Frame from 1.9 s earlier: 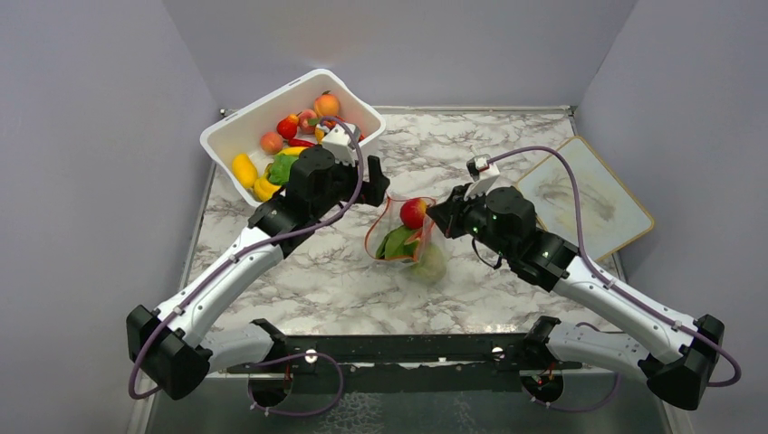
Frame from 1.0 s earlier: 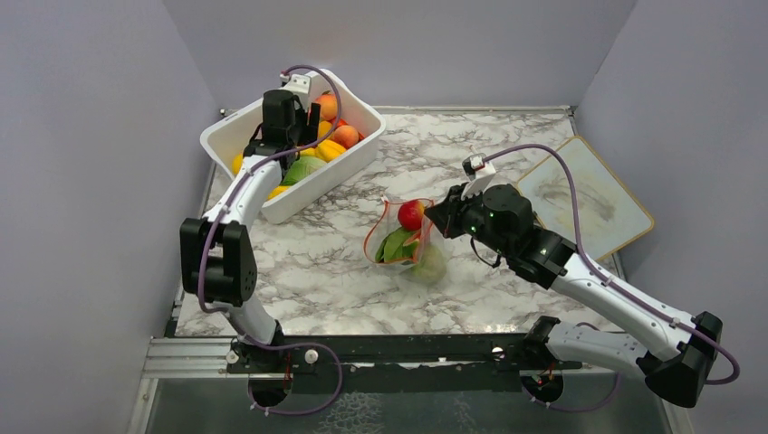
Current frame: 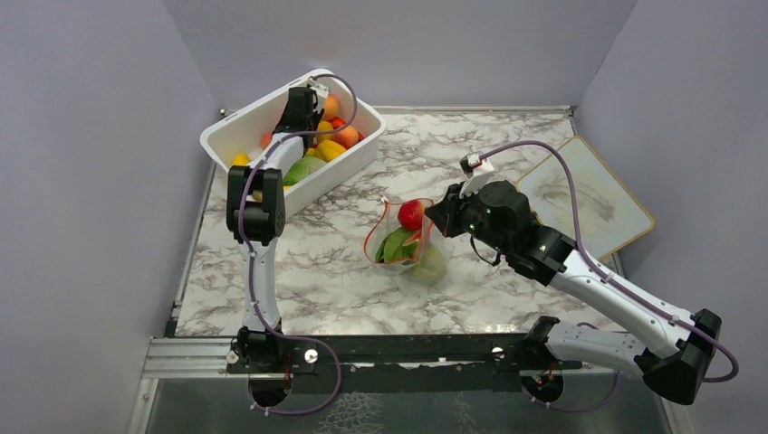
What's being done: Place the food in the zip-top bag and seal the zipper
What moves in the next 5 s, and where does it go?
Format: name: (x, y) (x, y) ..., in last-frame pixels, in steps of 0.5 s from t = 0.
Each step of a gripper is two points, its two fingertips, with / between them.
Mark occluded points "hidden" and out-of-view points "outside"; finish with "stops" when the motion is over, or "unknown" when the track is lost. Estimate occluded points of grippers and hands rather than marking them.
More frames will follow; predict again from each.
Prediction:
clear zip-top bag with orange zipper: (406, 239) (408, 238) (409, 237) (420, 240) stops
red and yellow pear: hidden hidden hidden hidden hidden (317, 137) (359, 194) (380, 221) (392, 236) (399, 245) (399, 243)
green leafy vegetable: (396, 245) (399, 243) (401, 242) (411, 249) (415, 257) (413, 259) (408, 259) stops
pale green cabbage: (427, 264) (429, 263) (431, 263) (443, 257) stops
robot's left gripper: (286, 122)/(300, 128) (282, 119)/(296, 125) (283, 122)/(293, 126) (280, 119)/(291, 123) (279, 99)/(292, 101) (306, 126)/(319, 128) (354, 186)/(363, 191) (374, 217)/(380, 224) (387, 231)/(392, 238) (394, 236)/(401, 243) (390, 233)/(398, 240)

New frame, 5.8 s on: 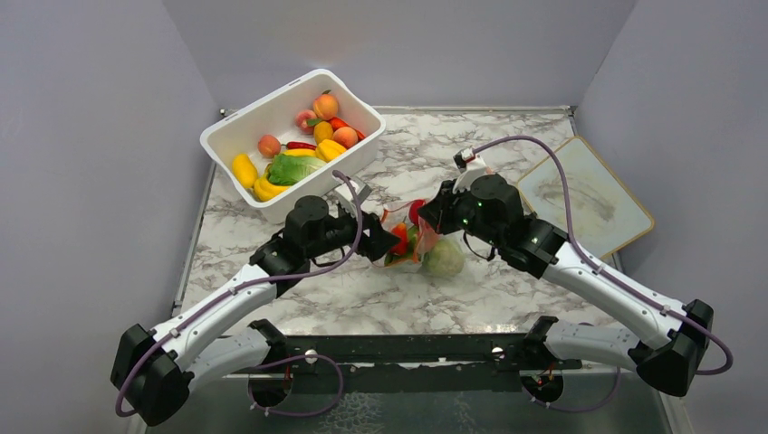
robot's left gripper: (382, 222)/(401, 238) (353, 181)/(387, 197) (288, 143)/(324, 146) (253, 139)/(282, 128) (254, 137)/(277, 124) (257, 149)/(278, 135) (257, 147)/(277, 133) (259, 150)/(278, 137) (262, 150)/(278, 140) (259, 133)/(276, 124) (266, 116)/(283, 108)

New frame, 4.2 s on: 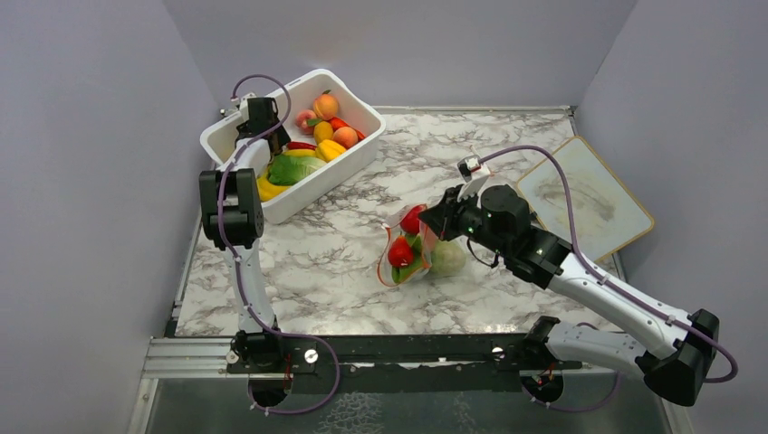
clear zip-top bag with orange zipper: (420, 247) (421, 248) (421, 248) (419, 246) (417, 245) (416, 245) (413, 244) (411, 244) (408, 244) (406, 244) (404, 239)
red and yellow pear: (401, 253) (402, 254) (401, 254) (399, 253) (397, 251) (396, 251) (396, 250) (396, 248) (391, 245) (389, 242) (394, 236)
orange-pink peach: hidden hidden hidden (353, 171) (369, 203) (386, 228) (392, 239) (391, 246) (389, 256) (387, 258) (392, 253)
green leafy vegetable: (407, 260) (409, 262) (409, 262) (405, 261) (403, 258) (402, 259) (400, 257) (396, 253) (398, 250) stops
pale green cabbage: (448, 258) (449, 258) (448, 258) (446, 257) (443, 256) (442, 255) (439, 258) (434, 263) (433, 264) (430, 263) (422, 262)
robot's left gripper: (262, 148)/(278, 139) (258, 119)/(276, 110) (287, 124)/(305, 119) (334, 159)/(352, 162) (363, 204)/(376, 210) (381, 225)/(391, 231) (387, 234)/(400, 238) (386, 226)/(403, 230) (380, 215)/(402, 224) (367, 230)/(387, 239) (386, 217)/(386, 217)
robot's right gripper: (419, 213)/(420, 213) (422, 216)/(423, 216) (422, 216)/(423, 216) (415, 213)/(416, 213) (410, 209)/(411, 209) (409, 210)/(410, 210) (407, 212)/(408, 212) (402, 218)/(403, 217) (408, 214)/(409, 213) (415, 211)/(416, 211) (421, 213)/(422, 213)

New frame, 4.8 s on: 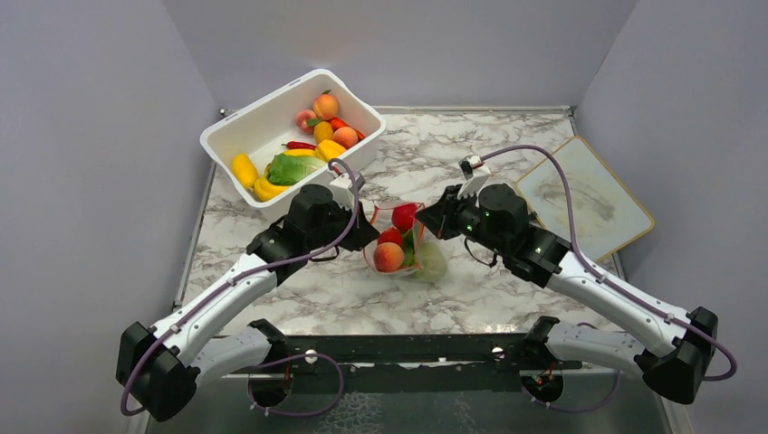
clear zip-top bag with orange zipper: (406, 242) (402, 234) (400, 228) stops
red and yellow pear: (391, 241) (399, 228) (405, 223) stops
orange-pink peach: (388, 257) (400, 246) (404, 239) (403, 234) stops
red apple: (404, 217) (401, 209) (407, 207) (420, 207) stops
green leafy vegetable: (402, 247) (393, 243) (388, 234) (388, 223) (384, 222) stops
pale green cabbage: (430, 261) (410, 262) (402, 261) (402, 258) (401, 258) (400, 257) (401, 259) stops
robot's left gripper: (380, 234)/(380, 234) (390, 212)/(390, 212) (374, 204)/(394, 210) (352, 160)/(388, 169) (308, 127)/(338, 127) (296, 132)/(315, 128) (304, 117)/(324, 113) (310, 131)/(328, 128) (316, 135)/(330, 133) (315, 133)/(328, 131) (307, 112)/(322, 111)

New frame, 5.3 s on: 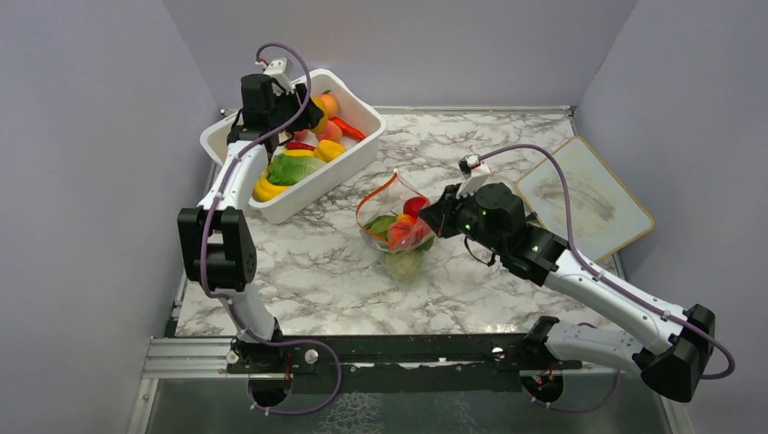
clear zip-top bag with orange zipper: (397, 225) (397, 225) (397, 225) (397, 226) (398, 232) (398, 241) (402, 250) (413, 263) (424, 277) (418, 273) (406, 265)
red and yellow pear: (406, 225) (406, 225) (406, 225) (406, 226) (407, 231) (410, 238) (413, 244) (417, 255) (420, 265) (411, 264) (404, 257)
orange-pink peach: (401, 235) (401, 235) (401, 235) (400, 235) (398, 240) (397, 244) (404, 253) (422, 268) (440, 284) (431, 283) (412, 281)
yellow-orange mango: (317, 114) (343, 147) (372, 182) (388, 206) (387, 212) (393, 216) (400, 231) (403, 257) (407, 283) (397, 281) (382, 264)
red apple: (416, 209) (416, 209) (415, 209) (416, 209) (416, 215) (417, 224) (412, 238) (401, 257) (389, 276) (383, 273) hidden
green leafy vegetable: (383, 228) (383, 228) (383, 228) (383, 230) (382, 236) (380, 243) (392, 255) (421, 274) (450, 294) (440, 291) (421, 295)
pale green cabbage: (404, 263) (404, 263) (404, 263) (405, 263) (408, 268) (411, 275) (412, 277) hidden hidden hidden (424, 258)
robot's left gripper: (307, 114)/(322, 112) (324, 145)/(337, 144) (364, 178)/(373, 183) (382, 202)/(390, 207) (381, 207)/(391, 210) (386, 214)/(396, 216) (383, 207)/(402, 216) (361, 193)/(380, 220) (358, 229)/(369, 271) (375, 254)/(375, 281) (382, 249)/(382, 268)
robot's right gripper: (419, 211)/(420, 211) (417, 214)/(418, 214) (417, 216)/(418, 216) (417, 215)/(418, 215) (416, 214)/(417, 214) (410, 218)/(411, 217) (409, 218)/(410, 218) (419, 224)/(420, 223) (426, 236)/(426, 235) (415, 234)/(416, 233) (408, 226)/(408, 225)

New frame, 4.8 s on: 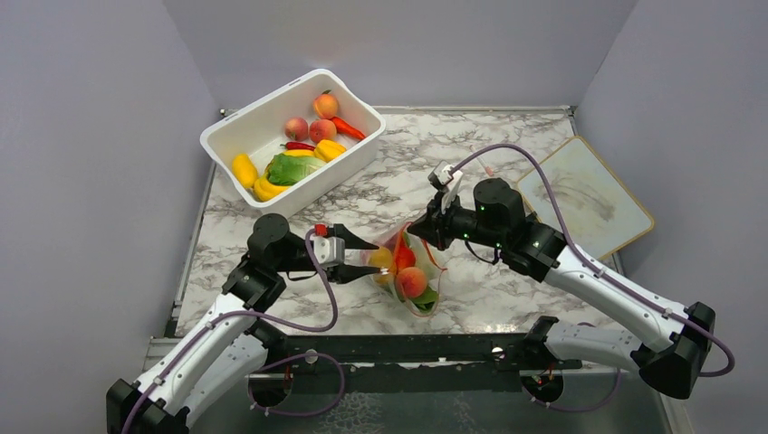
orange-pink peach: (412, 282) (412, 279) (413, 276) (414, 274) (415, 272) stops
red apple: hidden hidden hidden hidden (376, 246) (376, 246) (377, 246) (377, 246) (374, 248) (374, 260) (373, 264)
green leafy vegetable: (421, 296) (421, 293) (422, 291) (423, 287) (425, 284) (426, 283) (429, 283) (431, 281) (428, 282) stops
pale green cabbage: (424, 259) (424, 256) (424, 253) (424, 249) (424, 245) (422, 241) hidden hidden hidden hidden hidden
robot's right gripper: (408, 227)/(409, 226) (406, 222)/(407, 221) (405, 220)/(406, 219) (407, 223)/(414, 216) (412, 228)/(425, 209) (402, 250)/(405, 228) (388, 266)/(388, 249) (386, 256)/(386, 253) (396, 253)/(396, 250) (392, 254)/(392, 251) (389, 256)/(389, 253)

